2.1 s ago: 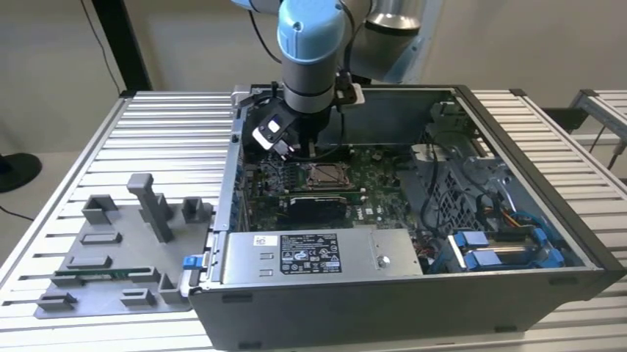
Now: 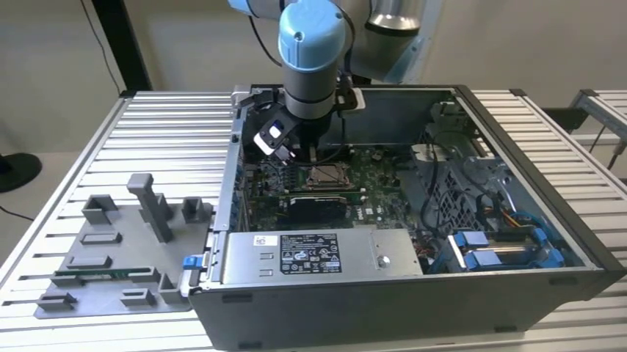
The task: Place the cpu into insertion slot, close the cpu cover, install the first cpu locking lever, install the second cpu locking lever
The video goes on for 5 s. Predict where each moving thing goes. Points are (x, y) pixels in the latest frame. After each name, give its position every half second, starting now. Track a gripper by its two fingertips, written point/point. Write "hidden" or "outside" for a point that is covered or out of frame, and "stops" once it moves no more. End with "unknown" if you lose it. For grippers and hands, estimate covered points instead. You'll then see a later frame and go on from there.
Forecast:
gripper: (307, 158)/(307, 158) (309, 159)/(309, 159) (310, 159)/(310, 159) (312, 160)/(312, 160) (315, 160)/(315, 160) (317, 161)/(317, 161) stops

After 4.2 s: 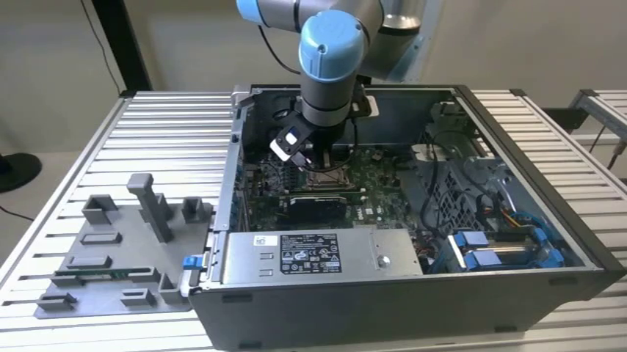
gripper: (319, 163)/(319, 163) (319, 164)/(319, 164) (320, 164)/(320, 164) (321, 164)/(321, 164) (323, 164)/(323, 164) (324, 164)/(324, 164) (324, 161)/(324, 161) (325, 154)/(325, 154) (323, 152)/(323, 152) (322, 147)/(322, 147) (318, 145)/(318, 145)

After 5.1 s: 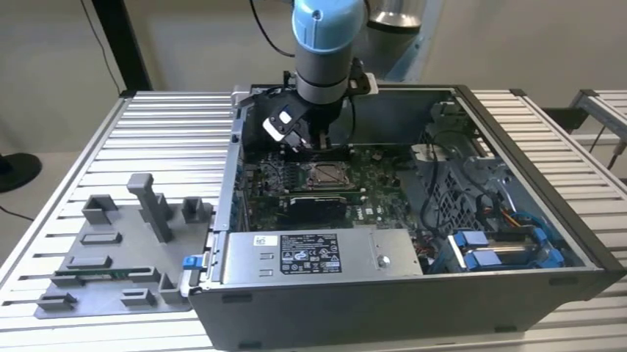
gripper: (316, 145)/(316, 145) (309, 145)/(309, 145) (307, 149)/(307, 149) (306, 153)/(306, 153) (306, 157)/(306, 157) (307, 160)/(307, 160) (311, 162)/(311, 162) (313, 164)/(313, 164) stops

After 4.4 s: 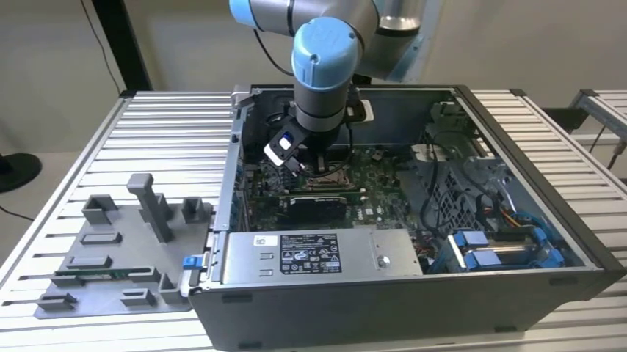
gripper: (315, 165)/(315, 165) (315, 165)/(315, 165) (317, 164)/(317, 164) (317, 162)/(317, 162) (317, 156)/(317, 156) (311, 153)/(311, 153) (309, 153)/(309, 153) (308, 155)/(308, 155) stops

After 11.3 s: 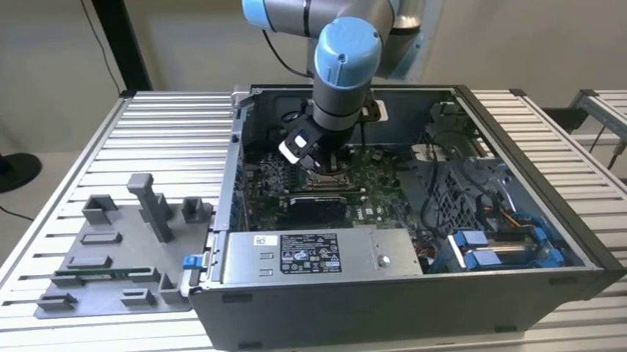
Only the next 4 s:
metal CPU locking lever: (323, 161) (323, 161) (314, 158) (307, 155) stops
gripper: (324, 163)/(324, 163) (325, 159)/(325, 159) (326, 154)/(326, 154) (325, 147)/(325, 147) (319, 146)/(319, 146) (311, 147)/(311, 147) (310, 152)/(310, 152) stops

